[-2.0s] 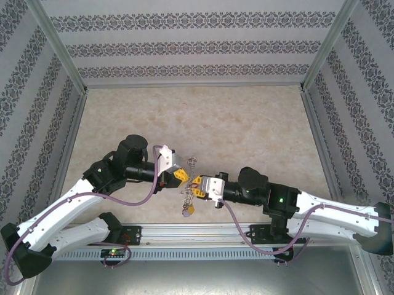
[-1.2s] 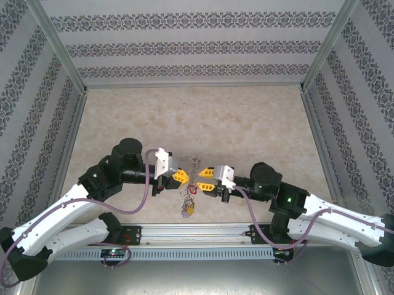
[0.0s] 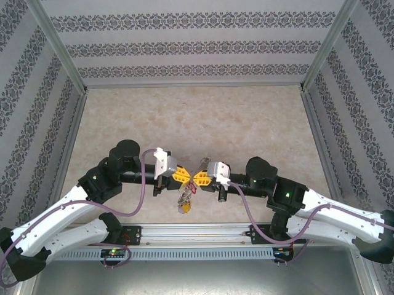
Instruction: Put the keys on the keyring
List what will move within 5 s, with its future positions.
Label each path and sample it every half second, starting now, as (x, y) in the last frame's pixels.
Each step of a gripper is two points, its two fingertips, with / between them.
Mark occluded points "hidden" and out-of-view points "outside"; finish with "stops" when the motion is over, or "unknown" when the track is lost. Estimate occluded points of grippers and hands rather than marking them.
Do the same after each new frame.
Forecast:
key with red tag: (193, 188) (198, 189) (197, 189) (196, 189) (197, 190) (196, 191) (199, 190) (201, 190) (200, 188) (200, 190) (202, 193)
robot's left gripper: (190, 179)/(190, 180) (190, 173)/(191, 181) (193, 179)/(193, 180) (191, 181)/(191, 181) (193, 183)/(193, 183) (194, 183)/(194, 183) (198, 181)/(198, 181) (197, 171)/(198, 180) (197, 177)/(197, 183) (196, 183)/(196, 183) (197, 188)/(197, 188)
robot's right gripper: (194, 180)/(194, 179) (197, 180)/(197, 180) (197, 181)/(197, 181) (197, 184)/(198, 177) (198, 186)/(199, 178) (197, 185)/(198, 180) (201, 185)/(201, 184) (202, 183)/(202, 183) (201, 182)/(201, 182) (200, 184)/(201, 178) (201, 188)/(202, 181)

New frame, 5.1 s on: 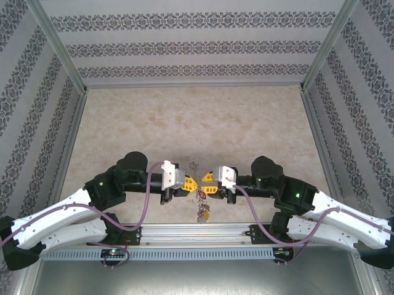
robot's left gripper: (197, 187)/(197, 187) (200, 188)/(200, 188) (201, 187)/(201, 188) (200, 187)/(200, 187) (200, 186)/(200, 187) (199, 181)/(199, 187) (196, 180)/(196, 186) (193, 184)/(193, 184) (197, 188)/(197, 188) (198, 186)/(198, 186) (199, 185)/(199, 185)

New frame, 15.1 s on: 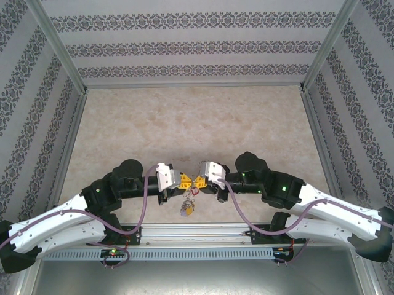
grey metal keyring plate with keys: (195, 185) (195, 185) (195, 185) (191, 184) (189, 190) (190, 191) (188, 187) (190, 187) (191, 187) (192, 185) (190, 178)
key with red tag: (195, 191) (195, 192) (194, 191) (193, 189) (191, 191) (192, 192) (192, 191) (195, 190) (198, 188) (201, 186) (206, 181)
robot's left gripper: (191, 182)/(192, 184) (193, 183)/(193, 186) (193, 184)/(193, 184) (190, 184)/(190, 184) (189, 186)/(189, 186) (189, 187)/(189, 187) (190, 187)/(190, 187) (190, 186)/(190, 186) (188, 183)/(188, 183) (179, 170)/(184, 181) (160, 163)/(171, 174)
robot's right gripper: (195, 184)/(195, 183) (194, 185)/(194, 184) (195, 185)/(195, 185) (197, 190)/(198, 179) (196, 193)/(198, 181) (193, 195)/(194, 182) (190, 194)/(190, 184) (190, 193)/(190, 188) (195, 184)/(196, 183) (190, 178)/(191, 177) (184, 168)/(184, 167)

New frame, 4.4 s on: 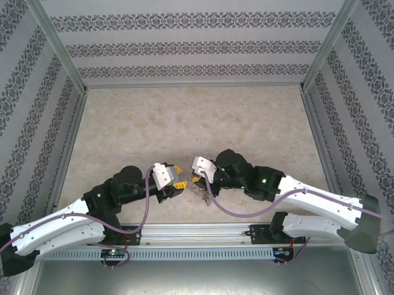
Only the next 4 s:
grey metal keyring plate with keys: (193, 186) (191, 180) (189, 173) (191, 171) (194, 171) stops
key with red tag: (200, 187) (205, 182) (210, 177) (213, 177) stops
robot's left gripper: (183, 172)/(187, 182) (161, 164)/(171, 175) (160, 162)/(171, 173) (166, 163)/(177, 174) (158, 151)/(179, 169) (128, 135)/(152, 140) (112, 142)/(134, 141) (113, 140)/(134, 139) (113, 139)/(134, 138)
robot's right gripper: (193, 179)/(193, 178) (183, 169)/(183, 168) (201, 169)/(201, 168) (212, 174)/(215, 173) (212, 161)/(230, 150) (254, 146)/(277, 147) (254, 143)/(276, 143) (257, 132)/(278, 133) (256, 133)/(277, 134)

